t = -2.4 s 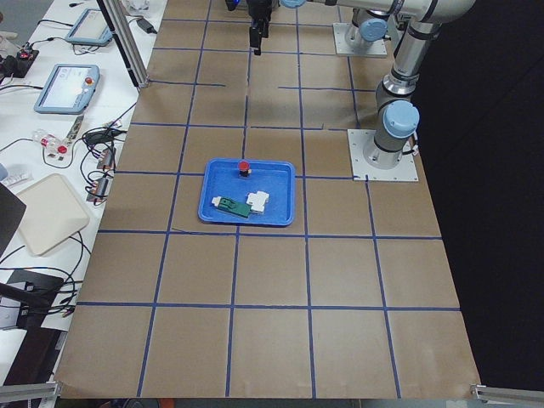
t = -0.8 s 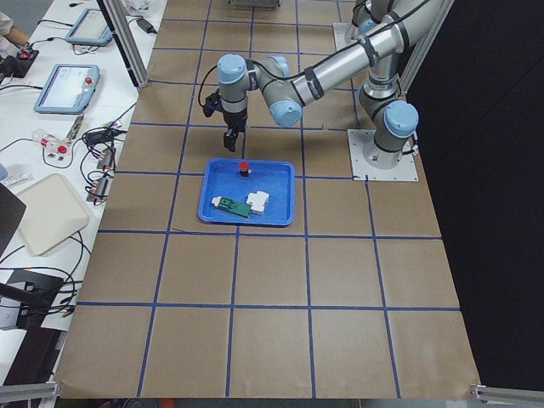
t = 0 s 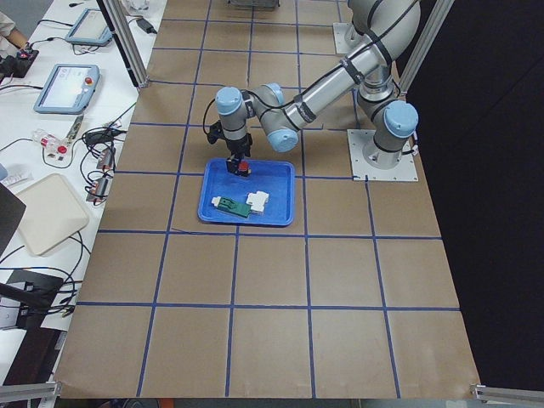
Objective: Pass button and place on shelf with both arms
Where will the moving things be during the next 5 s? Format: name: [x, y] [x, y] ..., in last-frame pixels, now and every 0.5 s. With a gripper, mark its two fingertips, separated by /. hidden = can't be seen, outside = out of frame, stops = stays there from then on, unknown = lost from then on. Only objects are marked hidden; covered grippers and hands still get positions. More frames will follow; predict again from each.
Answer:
red push button: [244, 169] [244, 169] [243, 150] [242, 133] hidden hidden hidden hidden hidden hidden hidden
black two-finger gripper: [232, 173]/[240, 164] [237, 176]/[244, 169] [238, 157]/[244, 150] [240, 129]/[244, 122] [244, 81]/[245, 73] [248, 33]/[248, 25] outside outside outside outside outside

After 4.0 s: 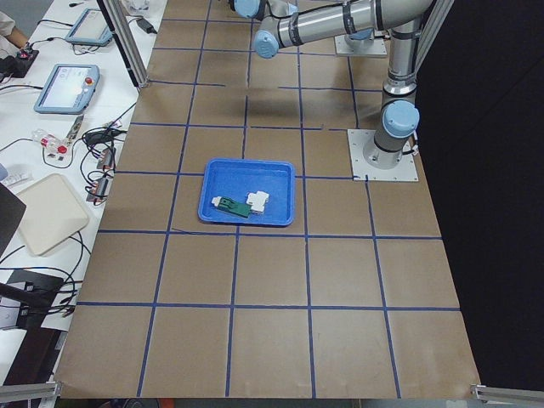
black two-finger gripper: outside outside outside outside outside outside outside outside [264, 46]/[264, 41] [262, 55]/[262, 51] [260, 62]/[260, 58]

